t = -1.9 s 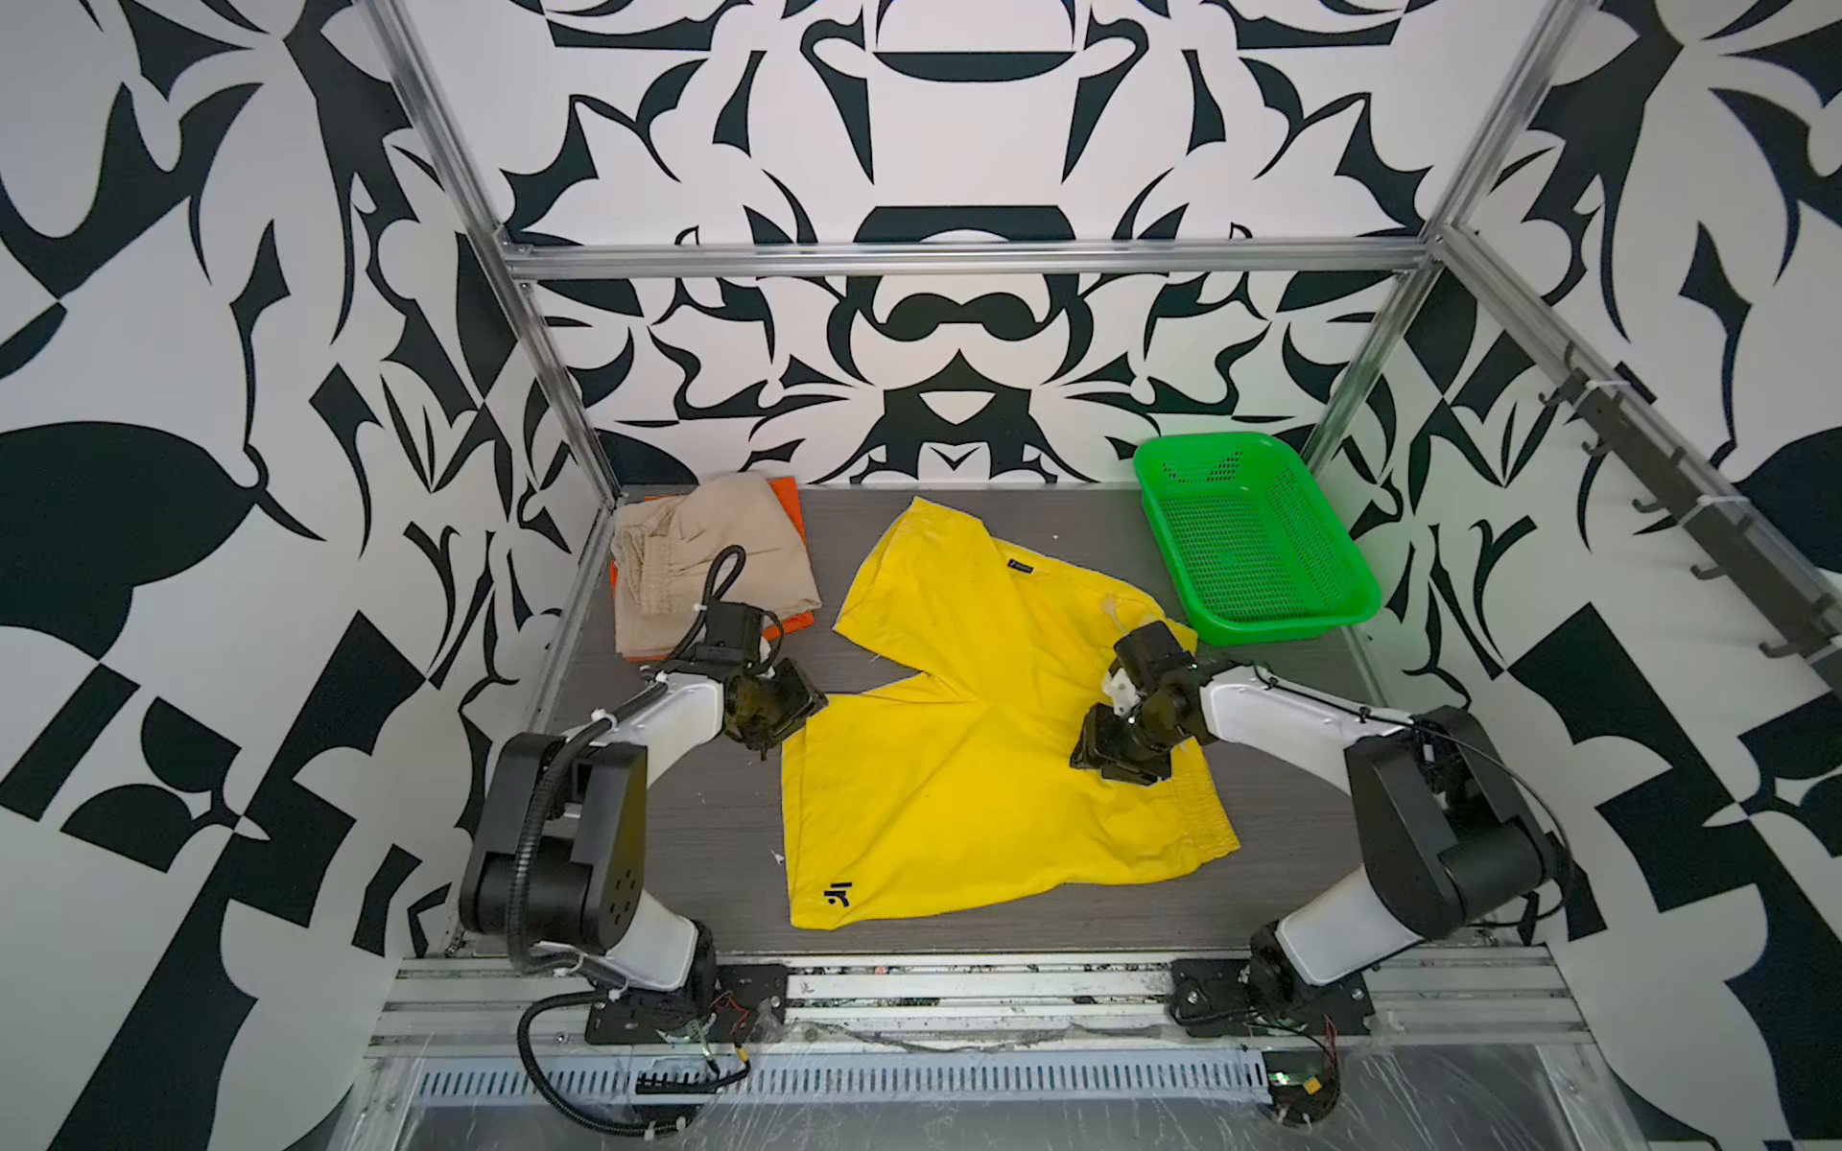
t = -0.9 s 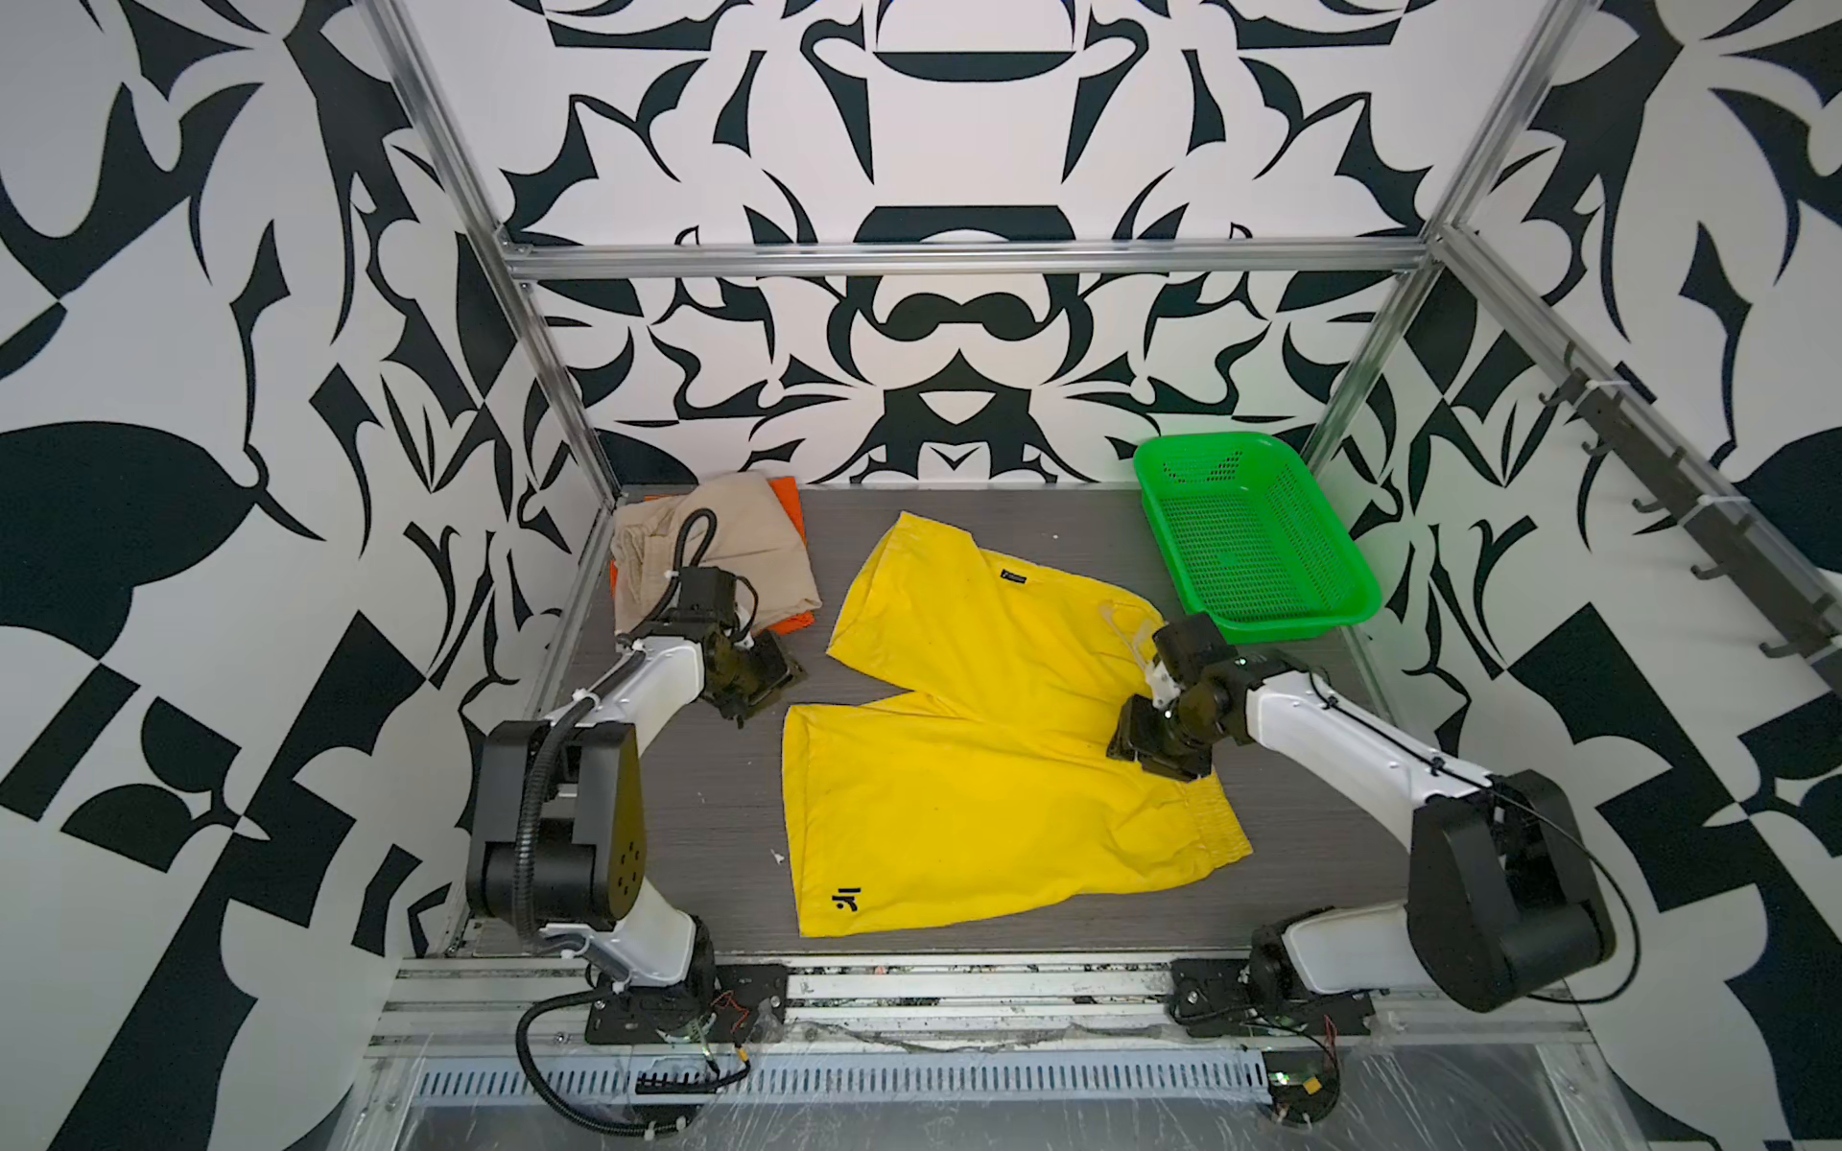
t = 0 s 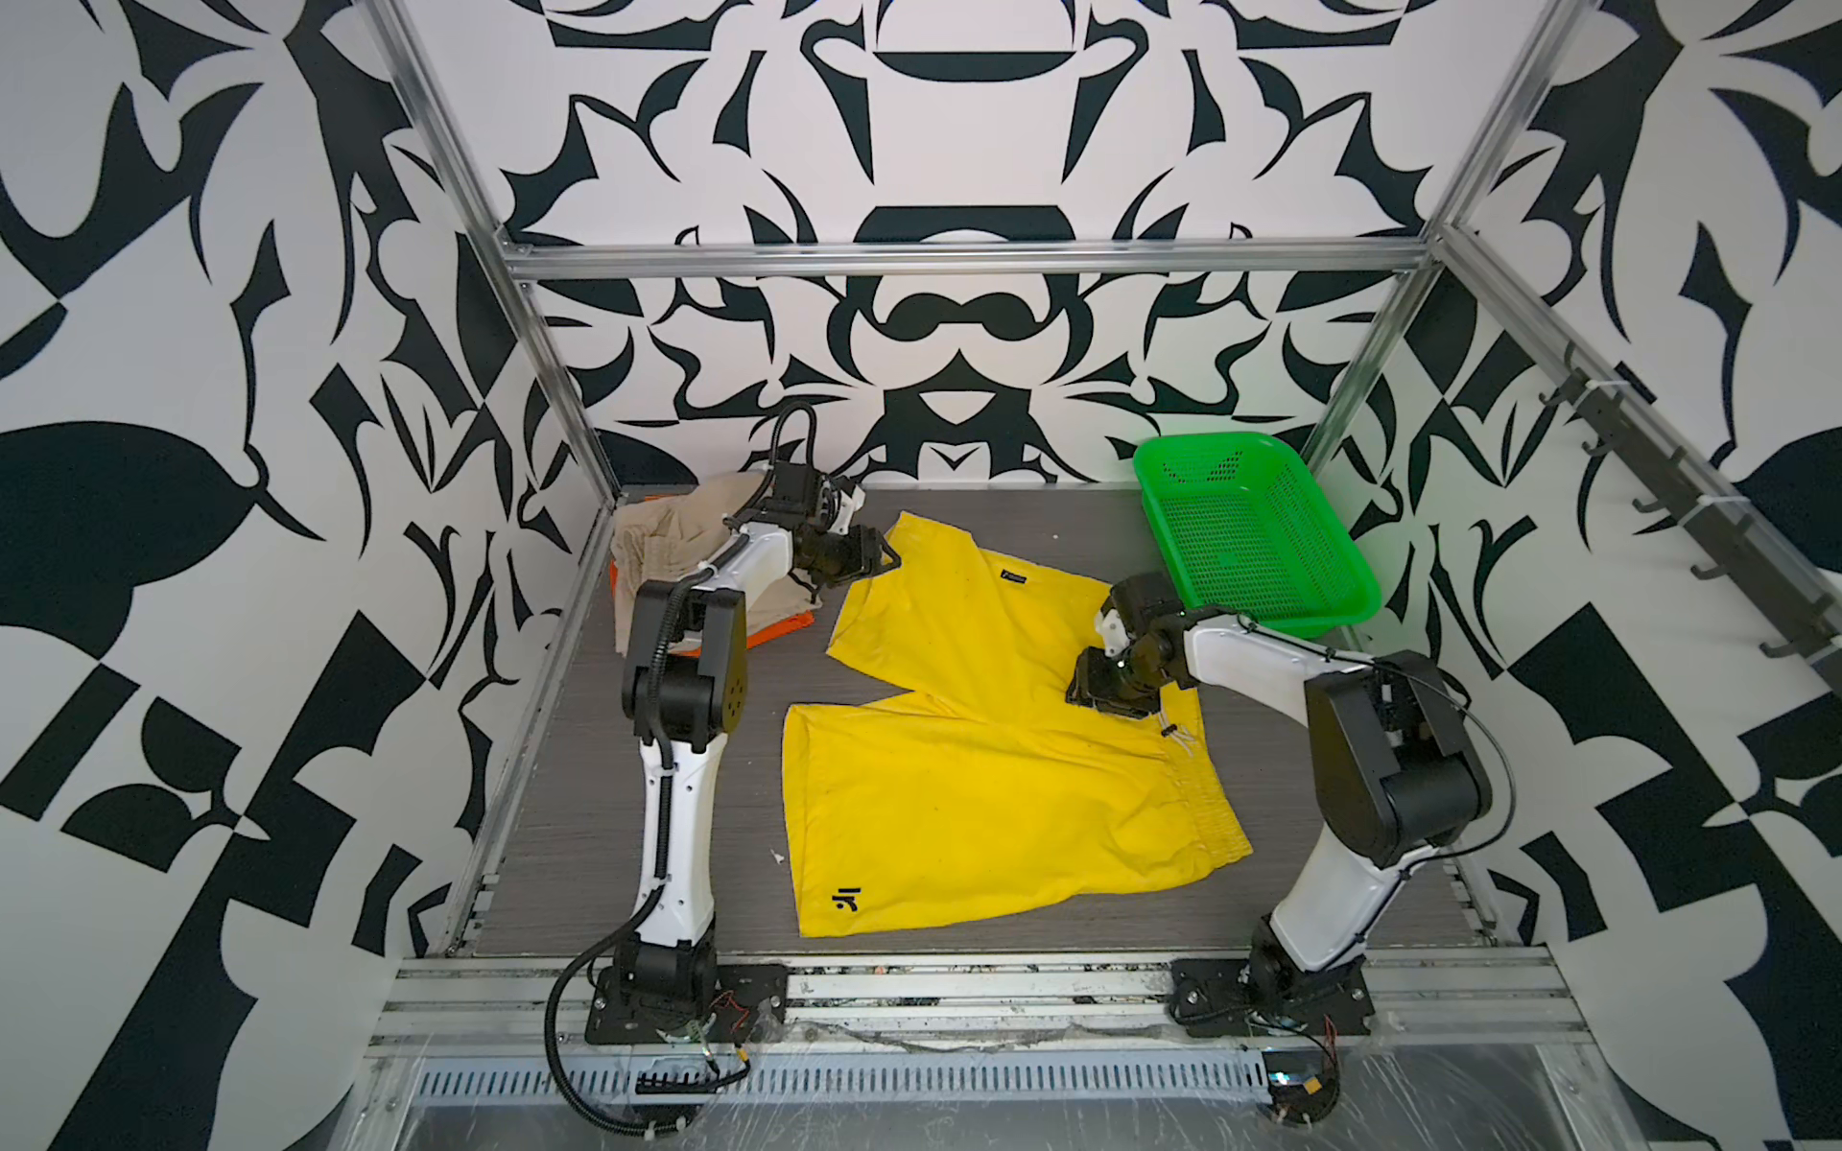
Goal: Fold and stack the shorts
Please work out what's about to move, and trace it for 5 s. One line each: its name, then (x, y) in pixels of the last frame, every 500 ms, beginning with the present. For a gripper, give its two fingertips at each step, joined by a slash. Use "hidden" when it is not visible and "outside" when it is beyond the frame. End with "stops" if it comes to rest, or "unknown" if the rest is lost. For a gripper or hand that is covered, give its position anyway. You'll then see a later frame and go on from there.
yellow shorts: (999, 745) (996, 742) (993, 740) (993, 740) (992, 739) (989, 738) (986, 737) (984, 734) (983, 719) (976, 705) (976, 705)
robot's left gripper: (873, 569)/(899, 562) (883, 577)/(886, 576) (847, 568)/(858, 565) (828, 601)/(857, 592) (853, 644)/(879, 635) (832, 643)/(867, 633) (830, 638)/(874, 622) (839, 751)/(880, 732) (847, 713)/(886, 698) (823, 716)/(869, 700) (797, 753)/(852, 715)
robot's right gripper: (1067, 698)/(1096, 705) (1071, 696)/(1101, 704) (1093, 694)/(1124, 704) (1083, 649)/(1116, 660) (1054, 678)/(1085, 688) (1077, 662)/(1108, 675) (1178, 708)/(1221, 740) (1184, 789)/(1247, 841) (1164, 806)/(1208, 853) (1176, 816)/(1181, 822) (1173, 815)/(1174, 816)

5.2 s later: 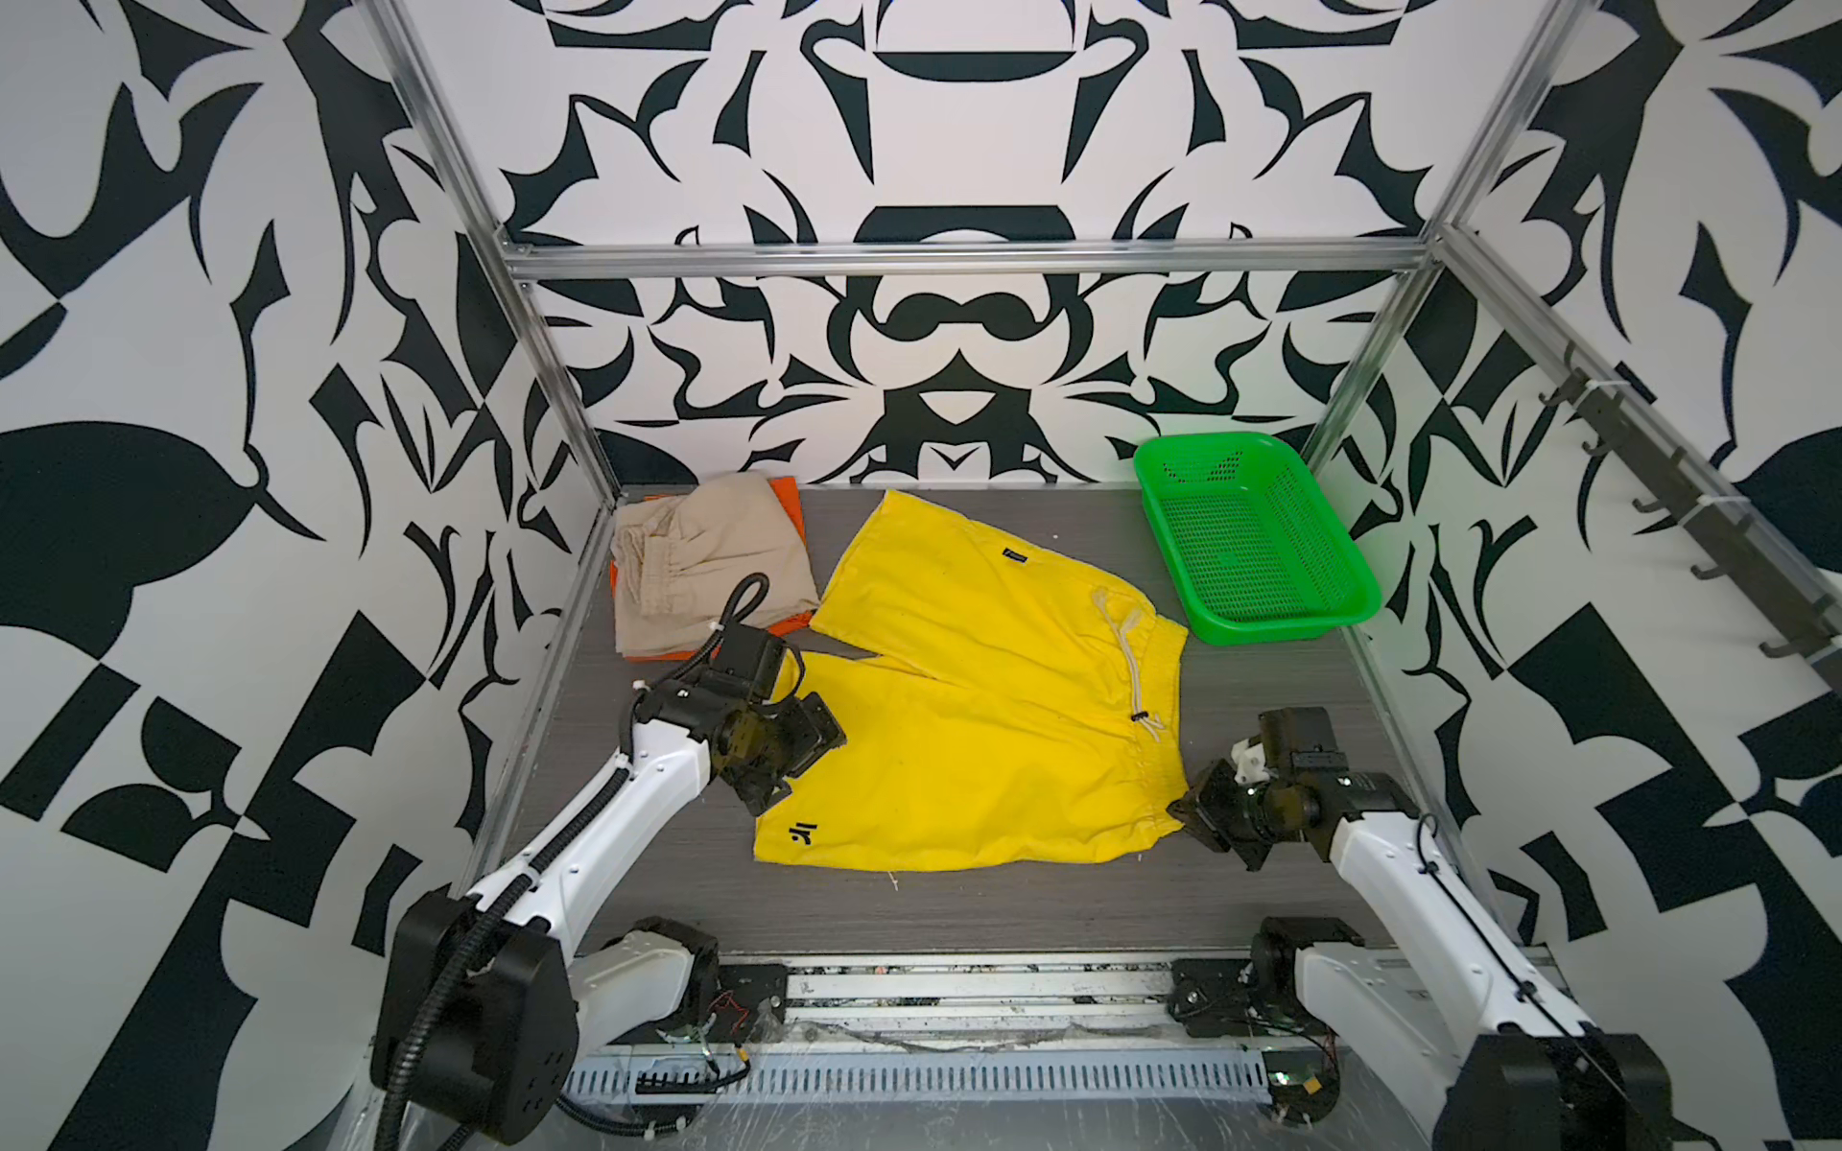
yellow shorts: (976, 705) (976, 705) (976, 705) (976, 705) (984, 714) (1001, 670) (1004, 663) (1010, 656) stops
robot's left gripper: (789, 788)/(841, 741) (768, 858)/(806, 813) (754, 883)/(781, 848) (761, 869)/(770, 857) (743, 804)/(744, 802) (755, 628)/(757, 627) (833, 507)/(834, 507) (881, 477)/(883, 477) (881, 487)/(918, 486) (1026, 550)/(1067, 566) (1152, 730)/(1159, 784)
robot's right gripper: (1170, 817)/(1171, 818) (1165, 821)/(1166, 822) (1165, 822)/(1166, 823) (1168, 828)/(1169, 829) (1193, 860)/(1194, 861) (1191, 808)/(1192, 809) (1204, 760)/(1204, 761) (1202, 741)/(1203, 742) (1222, 693)/(1253, 722) (1227, 701)/(1262, 737) (1256, 724)/(1279, 768)

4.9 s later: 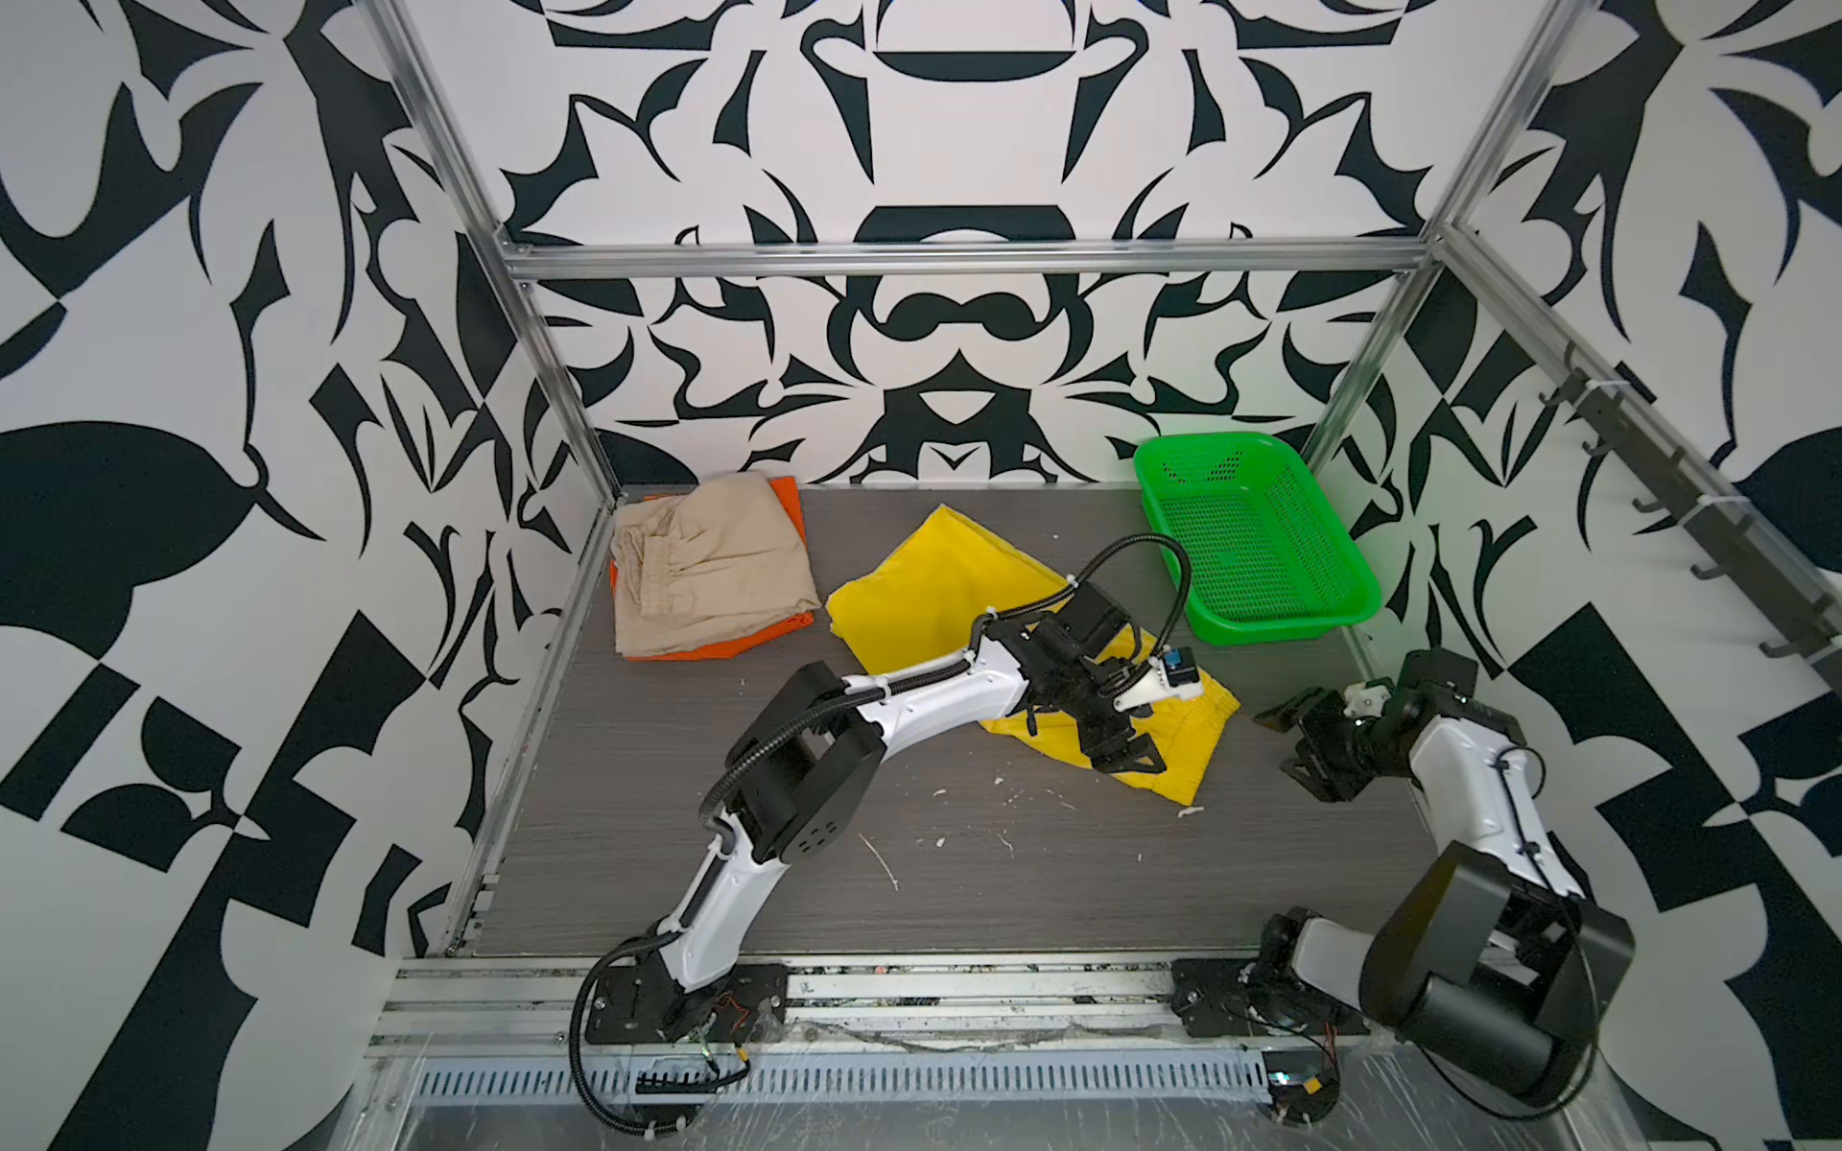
yellow shorts: (1019, 656) (1022, 657) (1040, 662) (1058, 667) (1087, 689) (1088, 692) (1054, 688) (1043, 688) stops
robot's left gripper: (1149, 717)/(1161, 769) (1147, 757)/(1150, 799) (1157, 759)/(1161, 773) (1140, 687)/(1163, 723) (942, 599)/(982, 596) (951, 665)/(975, 657) (959, 667)/(972, 662) (906, 664)/(942, 636) (922, 663)/(952, 630) (955, 681)/(986, 651) (981, 680)/(993, 670)
robot's right gripper: (1256, 720)/(1280, 763) (1236, 722)/(1264, 785) (1196, 724)/(1209, 786) (1211, 722)/(1215, 730) (1268, 705)/(1276, 710) (1196, 635)/(1205, 636) (1050, 625)/(1058, 624) (980, 620)/(1024, 621) (1011, 674)/(1028, 680) stops

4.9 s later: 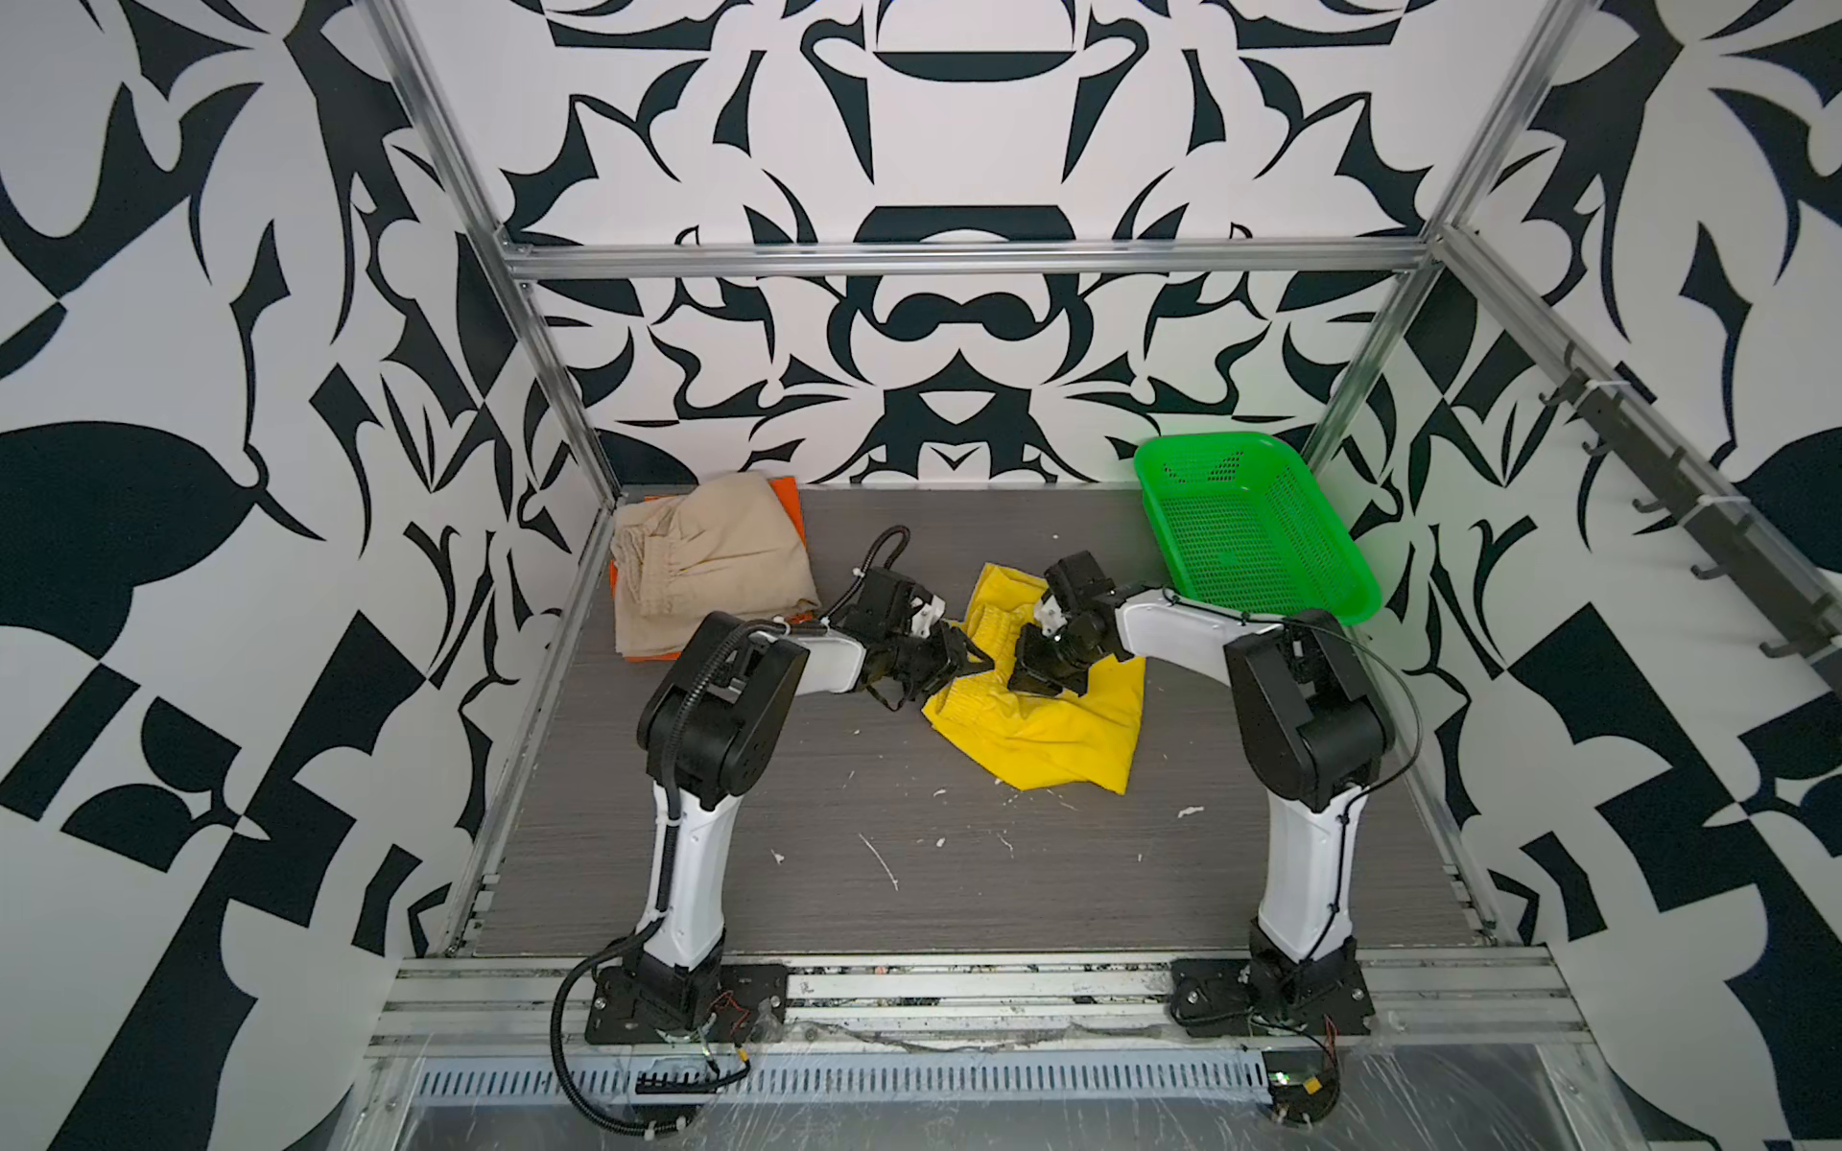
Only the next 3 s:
yellow shorts: (1039, 688) (1022, 656) (901, 580) (825, 542) (789, 544) (754, 547) (725, 550)
robot's left gripper: (977, 682)/(995, 667) (973, 621)/(982, 619) (886, 524)/(897, 525) (805, 474)/(815, 475) (700, 500)/(710, 496) (612, 559)/(674, 526) (642, 633)/(718, 618)
robot's right gripper: (1009, 684)/(1014, 686) (1034, 624)/(1061, 639) (1057, 666)/(1086, 681) (1060, 682)/(1090, 696) (1061, 683)/(1091, 697) (1065, 661)/(1125, 686) (1180, 655)/(1252, 664)

